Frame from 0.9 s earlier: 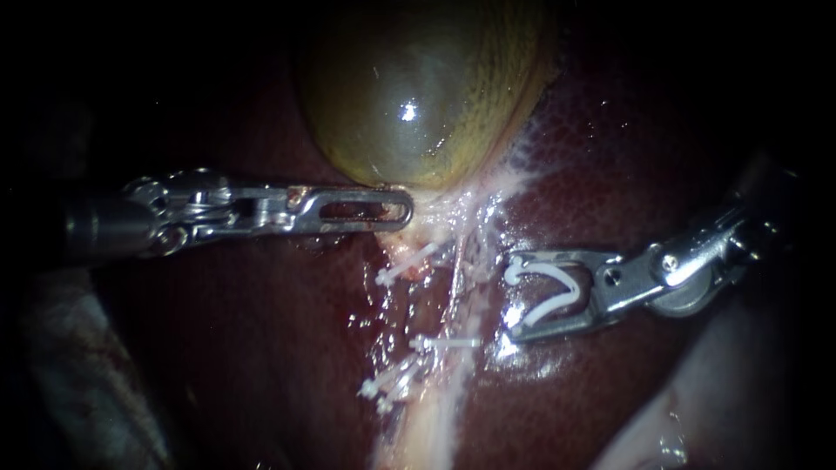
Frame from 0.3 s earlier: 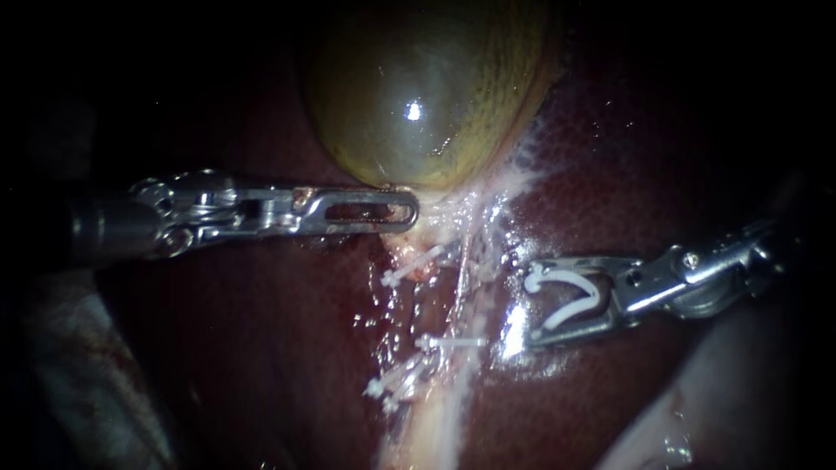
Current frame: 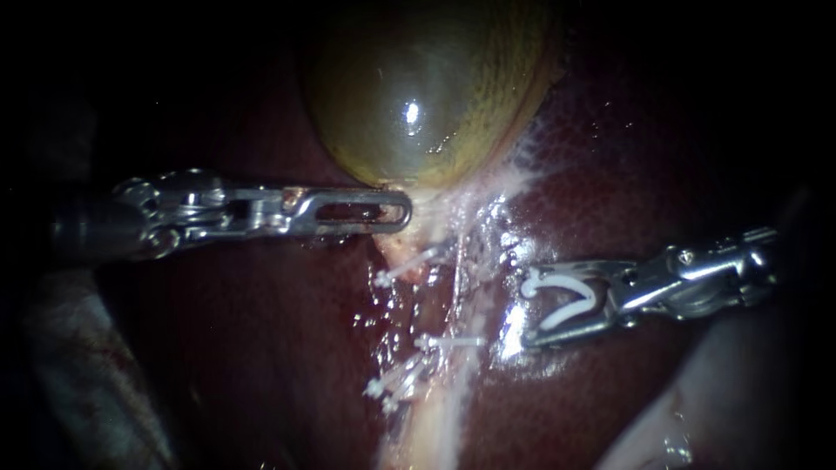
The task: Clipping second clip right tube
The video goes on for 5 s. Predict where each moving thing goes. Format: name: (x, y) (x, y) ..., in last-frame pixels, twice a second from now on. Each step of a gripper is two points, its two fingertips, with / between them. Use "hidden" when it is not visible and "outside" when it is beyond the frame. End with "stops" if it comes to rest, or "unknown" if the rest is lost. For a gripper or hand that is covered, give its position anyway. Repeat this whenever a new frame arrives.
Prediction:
white surgical clip: (560, 302) (519, 298) (495, 293) (479, 293) (462, 299) (445, 305) (428, 311) (420, 311) stops
yellow-green gallbladder: (426, 95) (419, 97) (414, 100) stops
left gripper: (411, 208)/(408, 214) (387, 206)/(383, 212) (372, 212)/(369, 218) (365, 220)/(361, 227) (364, 224)/(360, 230) stops
right gripper: (526, 269)/(525, 346) (486, 271)/(481, 337) (464, 269)/(453, 331) (449, 272)/(437, 329) (434, 281)/(422, 332) (418, 290)/(405, 336) (402, 300)/(389, 341) (394, 304)/(379, 337) (393, 305)/(379, 336) (392, 310)/(380, 333) (391, 316)/(381, 331)

